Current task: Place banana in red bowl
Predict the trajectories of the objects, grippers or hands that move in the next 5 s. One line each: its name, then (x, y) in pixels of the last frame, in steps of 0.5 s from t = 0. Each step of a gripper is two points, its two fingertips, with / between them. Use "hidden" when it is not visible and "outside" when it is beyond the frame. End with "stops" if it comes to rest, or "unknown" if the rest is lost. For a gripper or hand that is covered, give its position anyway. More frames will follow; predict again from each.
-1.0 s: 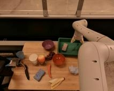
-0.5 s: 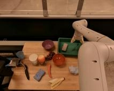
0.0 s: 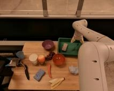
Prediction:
robot's right gripper: (73, 43)/(84, 44) (73, 43)/(84, 44) (73, 43)/(84, 44) (73, 43)/(84, 44) (68, 45)/(79, 45) (66, 52)/(77, 52) (65, 60)/(78, 61) (65, 61)/(77, 61) (64, 64)/(76, 64) (58, 77)/(71, 76) (57, 79)/(70, 78)

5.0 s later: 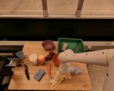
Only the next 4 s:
yellow peeled banana: (56, 83) (56, 83) (56, 83) (58, 81) (61, 72) (62, 62) (58, 57) (55, 58) (57, 62)
robot's right gripper: (57, 79)/(70, 78) (54, 82)/(67, 81) (54, 83)/(65, 82) (58, 82)/(61, 82) (63, 74)/(64, 74) (67, 63)/(67, 63) (59, 58)/(63, 58) (53, 59)/(63, 59) (54, 59)/(64, 60)

